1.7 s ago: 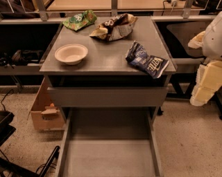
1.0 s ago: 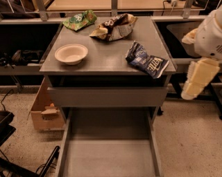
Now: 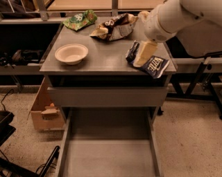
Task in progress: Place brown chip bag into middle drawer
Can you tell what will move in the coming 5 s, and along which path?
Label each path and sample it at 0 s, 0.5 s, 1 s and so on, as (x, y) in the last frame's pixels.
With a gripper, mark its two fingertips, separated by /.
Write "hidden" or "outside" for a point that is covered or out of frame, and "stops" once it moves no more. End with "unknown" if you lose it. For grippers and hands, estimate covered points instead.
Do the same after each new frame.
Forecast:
robot gripper: (136, 65)/(139, 15) (136, 64)/(139, 13) (128, 55)/(133, 7) (116, 43)/(124, 1) (104, 34)/(113, 1) (100, 36)/(109, 5) (101, 36)/(107, 12) (100, 32)/(104, 19) (102, 27)/(103, 24) (100, 21)/(102, 17) outside

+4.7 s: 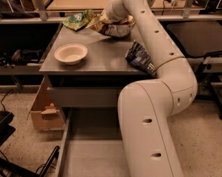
brown chip bag: (112, 25) hidden hidden hidden hidden (121, 48) (122, 56) (122, 65) (113, 73) (100, 84) (99, 102)
blue chip bag: (146, 60) (146, 60) (146, 60) (146, 60) (146, 60) (147, 60) (148, 58) (149, 56) stops
robot gripper: (100, 19)/(102, 15) outside outside outside outside (111, 36)/(112, 29) (110, 52)/(111, 46) (109, 68)/(110, 62) (100, 72)/(102, 64) (88, 77)/(89, 68) (91, 93)/(93, 85)

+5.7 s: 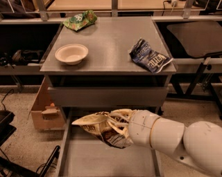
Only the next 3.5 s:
brown chip bag: (109, 129) (99, 138) (87, 147) (80, 153) (79, 154) (80, 160) (81, 166) (81, 166)
robot gripper: (108, 120)/(109, 114) (97, 131)/(100, 125) (86, 140)/(88, 135) (77, 147)/(80, 142) (76, 148)/(79, 142) (73, 159)/(85, 134) (70, 170)/(92, 125) (67, 169)/(91, 122)

